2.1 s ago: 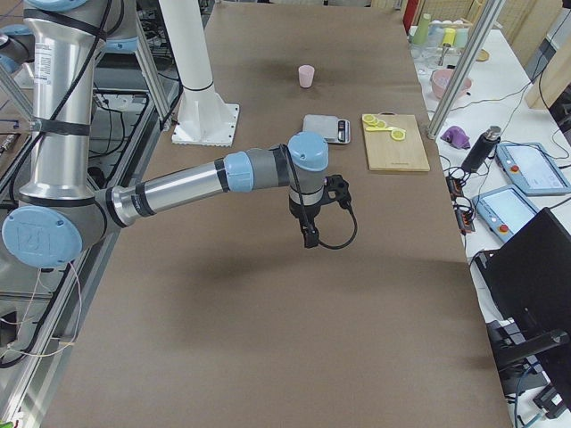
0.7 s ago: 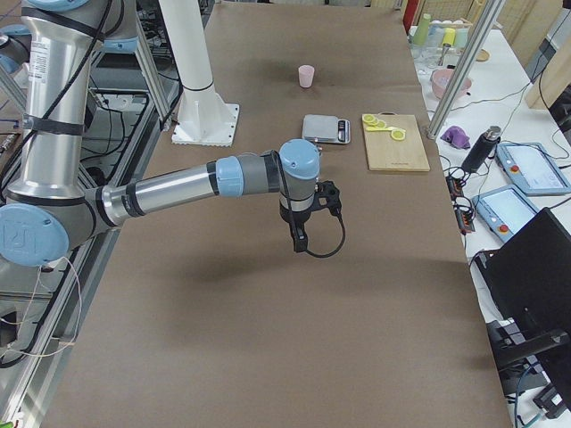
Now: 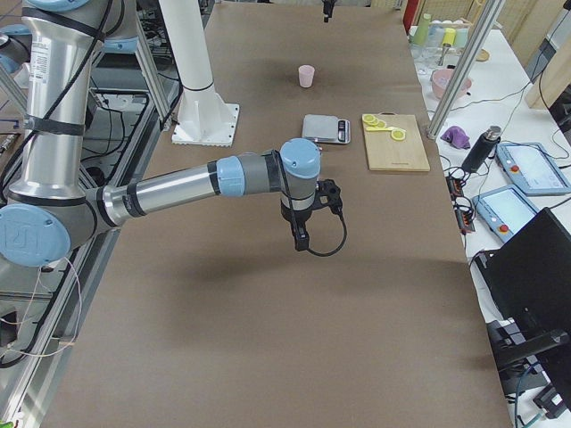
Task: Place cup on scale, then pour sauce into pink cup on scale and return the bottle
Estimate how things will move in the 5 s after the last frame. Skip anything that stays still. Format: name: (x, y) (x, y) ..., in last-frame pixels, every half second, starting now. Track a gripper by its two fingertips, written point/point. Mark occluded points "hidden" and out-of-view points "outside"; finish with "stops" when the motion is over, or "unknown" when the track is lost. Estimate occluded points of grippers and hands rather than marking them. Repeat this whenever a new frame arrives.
pink cup: (306, 77) (306, 77) (306, 77) (307, 78) (310, 85) (314, 91) (318, 98) (318, 107) (319, 116) hidden hidden
robot's left gripper: (324, 32)/(322, 37) (318, 53)/(317, 60) (308, 65)/(306, 72) (304, 68)/(302, 74) (302, 74)/(302, 75) (307, 78)/(307, 78) (315, 94)/(315, 94) (320, 106)/(320, 106) (316, 112)/(316, 112) (319, 109)/(319, 114) (325, 90)/(326, 99)
robot's right gripper: (291, 220)/(300, 247) (292, 218)/(300, 246) (292, 217)/(300, 244) (292, 216)/(300, 243) (292, 215)/(300, 242) (296, 207)/(306, 234) (297, 203)/(308, 230) (297, 203)/(308, 229) (297, 202)/(309, 228) (300, 192)/(313, 216) (299, 171)/(315, 193)

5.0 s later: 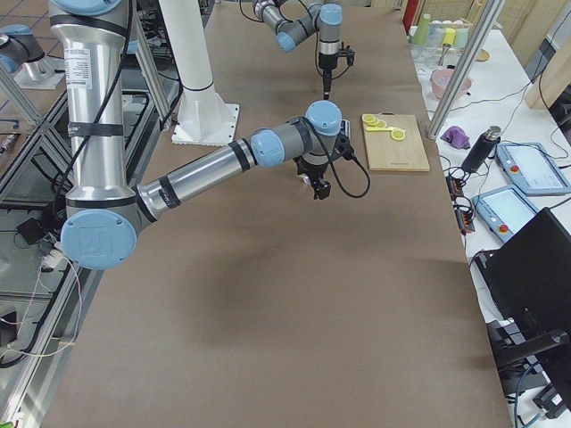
robot's left gripper: (325, 90)/(325, 99) (329, 80)/(330, 89) (334, 71)/(335, 79) (336, 66)/(338, 74) (337, 64)/(339, 71) stops
robot's right gripper: (300, 172)/(315, 193) (295, 157)/(311, 178) (297, 153)/(314, 171) (304, 153)/(325, 167) (315, 148)/(337, 158) (319, 161)/(342, 170) (320, 171)/(343, 179) (316, 173)/(339, 180) (309, 175)/(331, 182) (302, 172)/(323, 180) (302, 163)/(323, 172)

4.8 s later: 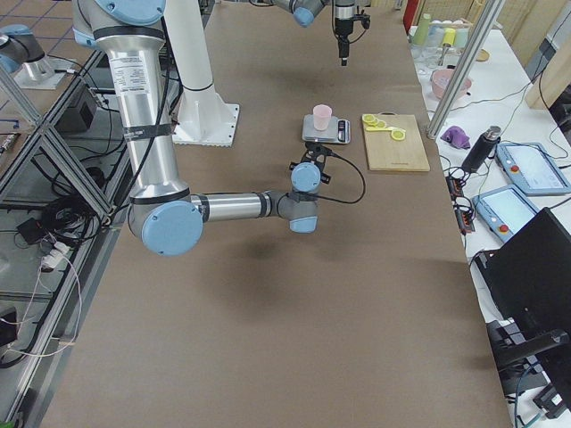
clear glass sauce bottle: (311, 165) (311, 165) (311, 165) (311, 165) (311, 164) (310, 164) (310, 164) (310, 164) (312, 162) (319, 156) (323, 152)
robot's right gripper: (301, 166)/(322, 175) (300, 166)/(322, 175) (302, 165)/(322, 176) (302, 165)/(321, 176) (300, 159)/(319, 171) (300, 159)/(317, 170) (302, 157)/(320, 168) (305, 158)/(321, 168) (308, 157)/(321, 166) (314, 155)/(326, 164) (321, 141)/(333, 150)

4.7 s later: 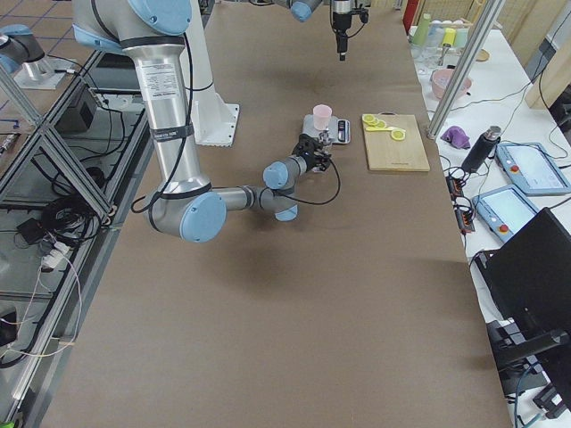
clear glass sauce bottle: (321, 154) (324, 150) (327, 146) (322, 142) (313, 138) (309, 135) (310, 133) (311, 131) stops
robot's left gripper: (337, 57)/(340, 64) (338, 56)/(340, 63) (341, 52)/(342, 59) (342, 48)/(343, 56) stops
robot's right gripper: (317, 149)/(329, 157) (323, 139)/(335, 147) (325, 141)/(336, 150) (317, 137)/(328, 144) (306, 135)/(317, 139) (303, 134)/(314, 137) (306, 133)/(316, 134) (309, 132)/(320, 133) (312, 134)/(323, 133) stops

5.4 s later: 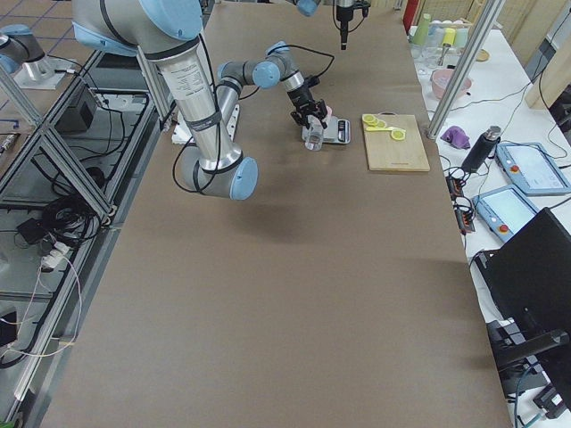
robot's right gripper: (312, 134)/(325, 130) (312, 134)/(325, 130) (314, 130)/(328, 125) (317, 130)/(330, 124) (317, 131)/(331, 124) (318, 131)/(332, 124) (318, 131)/(331, 126) (315, 129)/(327, 127) (315, 126)/(325, 129) (315, 127)/(324, 135) (317, 139)/(326, 148)

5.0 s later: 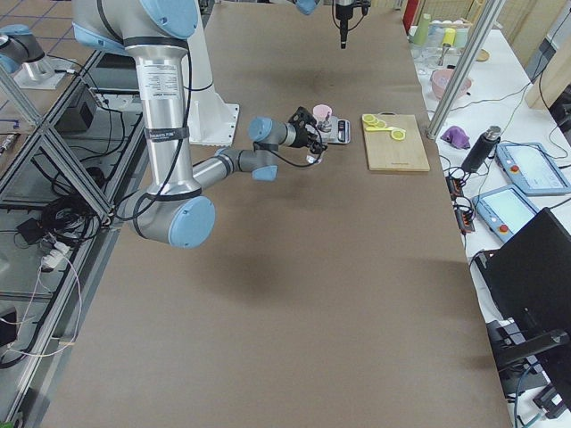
clear glass sauce bottle: (319, 142) (327, 162) (327, 174) (326, 182) (323, 189) (321, 194) stops
robot's right gripper: (317, 137)/(326, 147) (326, 160)/(336, 170) (326, 169)/(336, 180) (323, 179)/(333, 190) (321, 186)/(331, 197) (319, 190)/(329, 201) (317, 187)/(329, 200) (311, 188)/(326, 204) (294, 203)/(310, 222) (317, 225)/(331, 248) (345, 235)/(352, 264)

